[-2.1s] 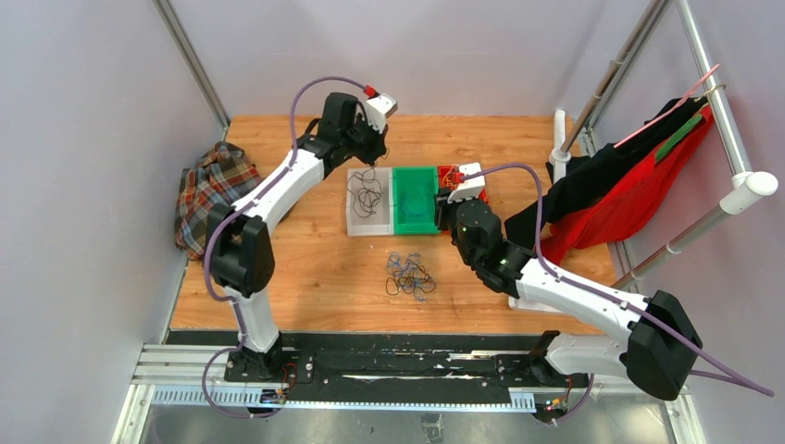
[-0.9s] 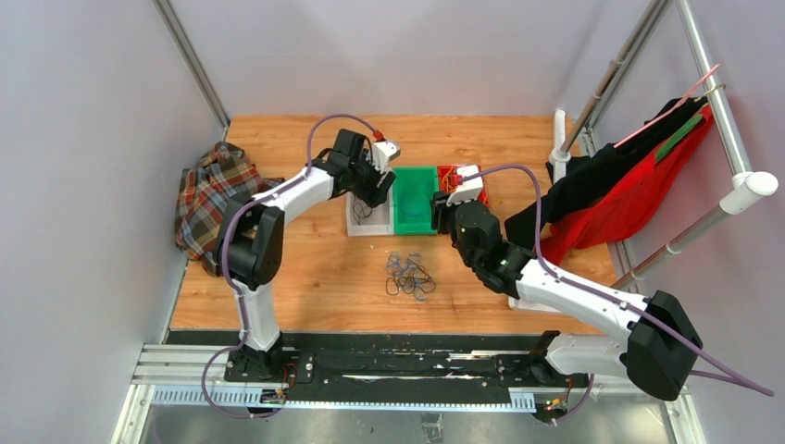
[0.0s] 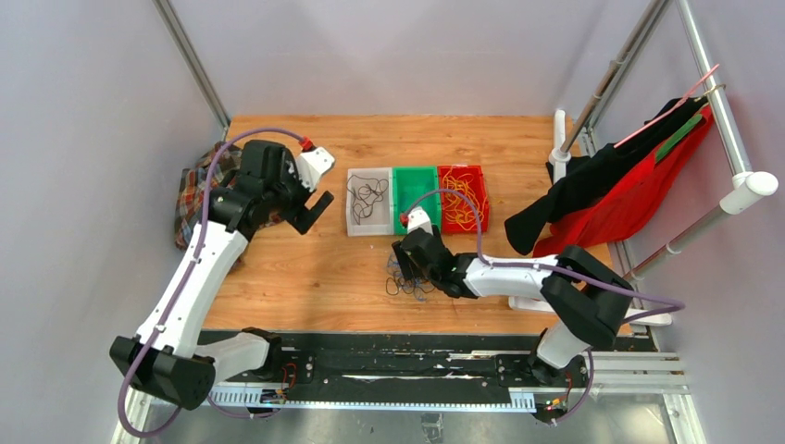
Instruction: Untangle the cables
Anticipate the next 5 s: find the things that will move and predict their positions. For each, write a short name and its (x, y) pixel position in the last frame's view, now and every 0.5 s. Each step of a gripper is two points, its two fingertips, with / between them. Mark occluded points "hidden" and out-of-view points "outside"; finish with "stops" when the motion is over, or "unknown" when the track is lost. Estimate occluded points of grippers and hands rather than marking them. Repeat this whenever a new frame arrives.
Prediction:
blue cable: (407, 271) (406, 272) (408, 280) (404, 280) (407, 281) (421, 289) (422, 289) (415, 287) (392, 274) (373, 271) (364, 264)
blue cable: (411, 277) (411, 283) (413, 291) (409, 285) (412, 290) (426, 294) (427, 294) (420, 293) (398, 283) (378, 278) (368, 271)
black cable: (408, 280) (409, 288) (412, 293) (407, 289) (410, 298) (427, 302) (428, 302) (420, 301) (398, 288) (379, 283) (370, 275)
robot's left gripper: (287, 188)/(315, 215) (274, 203)/(304, 229) (289, 212)/(315, 239) (313, 227)/(335, 251) (324, 224)/(344, 245) (329, 221)/(350, 242) (328, 221)/(349, 241) (328, 222)/(348, 242) (343, 234)/(356, 248) (351, 249)/(365, 263) (357, 252)/(358, 254)
robot's right gripper: (404, 261)/(426, 251) (408, 273)/(423, 268) (409, 272)/(411, 272) (388, 266)/(389, 265) (408, 278)/(413, 277) (409, 268)/(428, 261) (416, 274)/(425, 269) (409, 272)/(410, 272) (386, 254)/(387, 253) (364, 248)/(365, 247) (365, 242)/(366, 241)

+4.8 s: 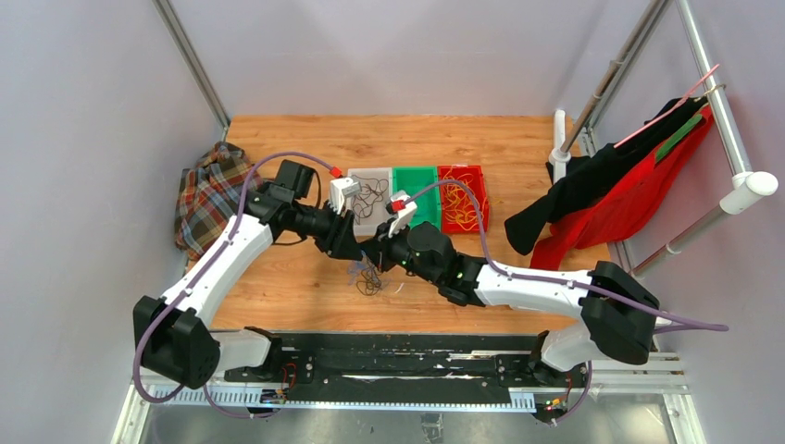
blue cable: (364, 270) (363, 259) (359, 253) (351, 251) (348, 248) (355, 242) (356, 253) (357, 264) (360, 260) (358, 253) (350, 245)
blue cable: (368, 276) (369, 266) (363, 264) (354, 266) (352, 263) (361, 259) (362, 269) (363, 279) (364, 278) (363, 275) (357, 267)
black cable: (369, 281) (371, 269) (365, 264) (355, 265) (353, 264) (361, 258) (364, 267) (365, 278) (366, 276) (366, 273) (361, 266)
robot's left gripper: (357, 251)/(363, 257) (354, 249)/(354, 250) (344, 236)/(344, 236) (341, 237)/(341, 238) (339, 235)/(339, 235) (336, 235)/(337, 236) (324, 216)/(339, 246) (339, 230)/(342, 246) (343, 236)/(348, 244) (344, 227)/(344, 227) (332, 207)/(332, 207)
robot's right gripper: (359, 244)/(360, 243) (370, 241)/(372, 240) (381, 244)/(391, 239) (355, 244)/(376, 229) (348, 244)/(370, 228) (354, 222)/(355, 221) (361, 228)/(362, 227) (353, 243)/(354, 243) (356, 238)/(357, 237) (361, 237)/(362, 236) (359, 263)/(371, 250)

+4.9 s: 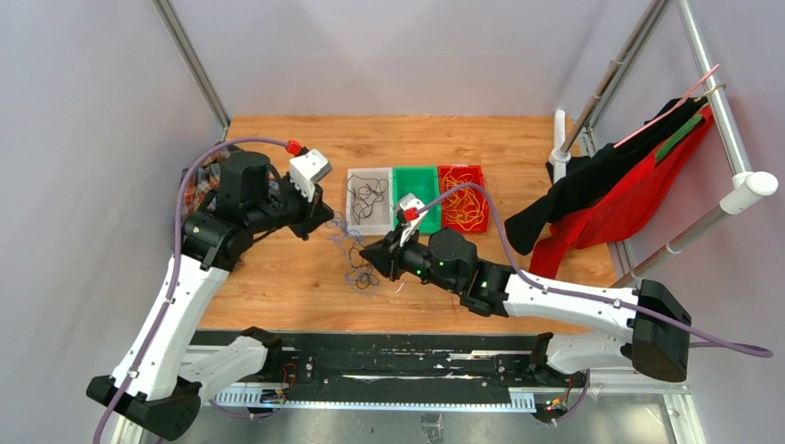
blue cable: (351, 245) (347, 244) (351, 260) (348, 253) (347, 249) (338, 262) (348, 251) (339, 242) (331, 231) (339, 215) (363, 188)
blue cable: (361, 272) (350, 255) (359, 282) (356, 264) (352, 263) (336, 281) (361, 271) (386, 312) (392, 312) stops
black cable: (363, 270) (355, 256) (365, 285) (363, 264) (358, 261) (349, 272) (369, 271) (393, 307) stops
robot's left gripper: (334, 213)/(334, 213) (338, 220)/(338, 220) (340, 227)/(340, 227) (340, 228)/(340, 228) (342, 232)/(342, 232) (341, 230)/(341, 230) (332, 224)/(332, 224) (321, 209)/(321, 209) (307, 178)/(307, 178) (333, 187)/(333, 187) (361, 158)/(361, 158)
robot's right gripper: (360, 253)/(364, 249) (352, 224)/(372, 205) (340, 228)/(359, 207) (342, 227)/(357, 210) (339, 216)/(356, 200) (333, 237)/(351, 222) (360, 249)/(373, 241) (387, 265)/(401, 259) (392, 263)/(412, 255) (389, 230)/(415, 219) (429, 207)/(455, 203)

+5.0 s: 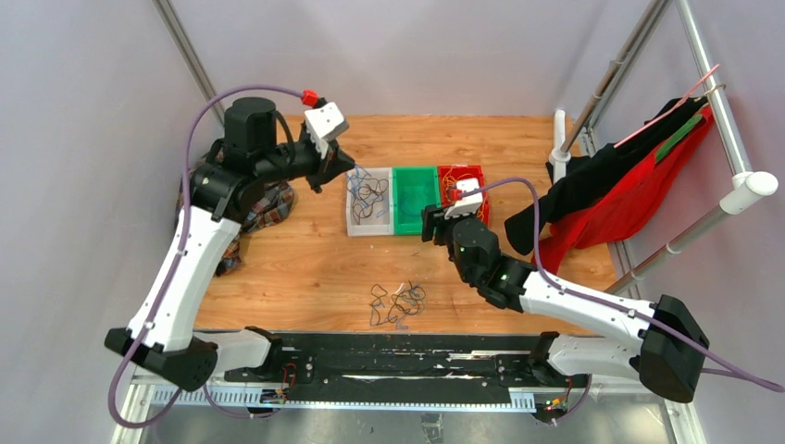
blue cable: (359, 191) (403, 157) (419, 177) (417, 193) (416, 201) stops
blue cable: (395, 313) (395, 313) (395, 313) (395, 313) (395, 313) (395, 313) (395, 313) (395, 313) (390, 303) (353, 309) (353, 312)
black cable: (396, 303) (396, 303) (396, 303) (396, 303) (396, 303) (396, 303) (396, 303) (395, 303) (381, 296) (349, 301) (343, 306)
robot's left gripper: (355, 163)/(355, 163) (403, 133)/(403, 133) (426, 141)/(426, 141) (427, 161)/(427, 161) (420, 184)/(422, 186) (399, 164)/(418, 190) (349, 205)/(368, 234) (341, 223)/(360, 253) (355, 243)/(364, 276) (358, 256)/(355, 290) (354, 277)/(354, 280)
robot's right gripper: (424, 209)/(450, 204) (451, 201)/(475, 201) (470, 200)/(493, 202) (475, 204)/(497, 206) (475, 195)/(498, 196) (451, 209)/(479, 205) (406, 291)/(426, 276) (418, 293)/(419, 292) (392, 276)/(392, 275) (353, 285)/(354, 284) (351, 281)/(352, 280)

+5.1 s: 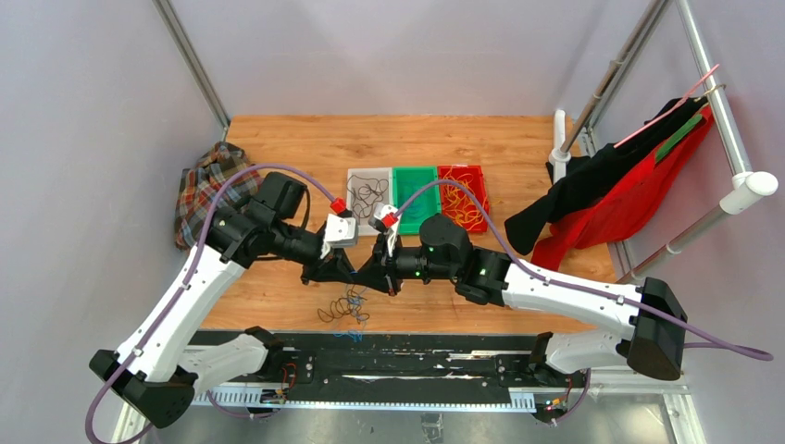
blue cable: (353, 313) (364, 305) (360, 309) (353, 308) (356, 286) (358, 258) (356, 252) (354, 241) (356, 236) (357, 227) (297, 175)
black cable: (342, 307) (350, 303) (352, 305) (354, 300) (349, 292) (348, 273) (348, 271) (347, 264) (337, 246) (320, 224) (295, 190)
robot's left gripper: (354, 276)/(354, 279) (354, 257)/(352, 285) (355, 259)/(357, 296) (361, 271)/(362, 279) (356, 254)/(357, 254) (354, 237)/(354, 237) (356, 234)/(356, 234) (351, 221)/(351, 222) (345, 214)/(345, 214) (320, 168)/(320, 168) (281, 122)/(281, 122)
robot's right gripper: (351, 280)/(352, 279) (361, 275)/(361, 274) (355, 280)/(355, 279) (347, 278)/(347, 277) (360, 257)/(370, 243) (354, 244)/(370, 228) (348, 237)/(365, 224) (377, 255)/(393, 247) (388, 253)/(410, 241) (405, 277)/(426, 262) (410, 291)/(430, 275)

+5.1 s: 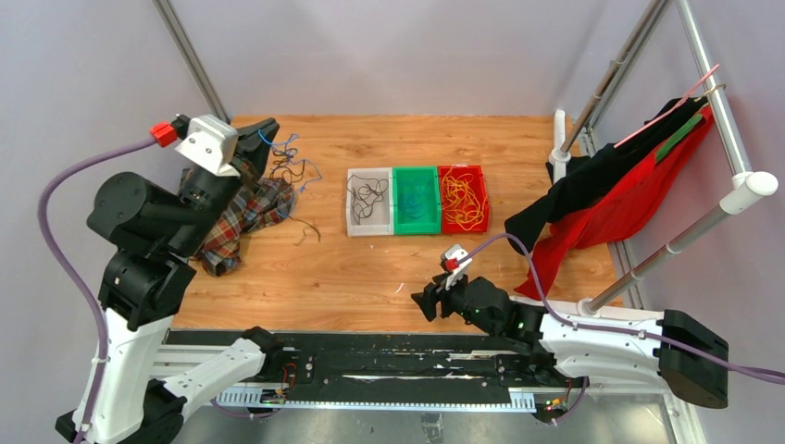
blue cable: (290, 169) (322, 229) (331, 264) (336, 272) (325, 272) (321, 292) (340, 241) (375, 202) (411, 187) (417, 185) (415, 202)
black cable: (292, 186) (318, 244) (322, 274) (332, 283) (320, 279) (348, 289) stops
robot's left gripper: (279, 120)/(279, 120) (329, 196)/(329, 196) (340, 231)/(340, 232) (342, 235)/(342, 235) (341, 236)/(341, 236) (338, 234)/(338, 234) (339, 198)/(339, 199) (391, 180)/(391, 181) (411, 151)/(411, 151) (414, 136)/(414, 136) (422, 178)/(422, 178)
robot's right gripper: (412, 293)/(431, 277) (408, 181)/(434, 167) (346, 218)/(359, 193) (327, 249)/(330, 221) (310, 247)/(313, 236) (326, 258)/(335, 246) (378, 234)/(398, 223) (469, 200)/(494, 202) (481, 200)/(507, 202) (481, 203)/(507, 206) (482, 207)/(515, 210)

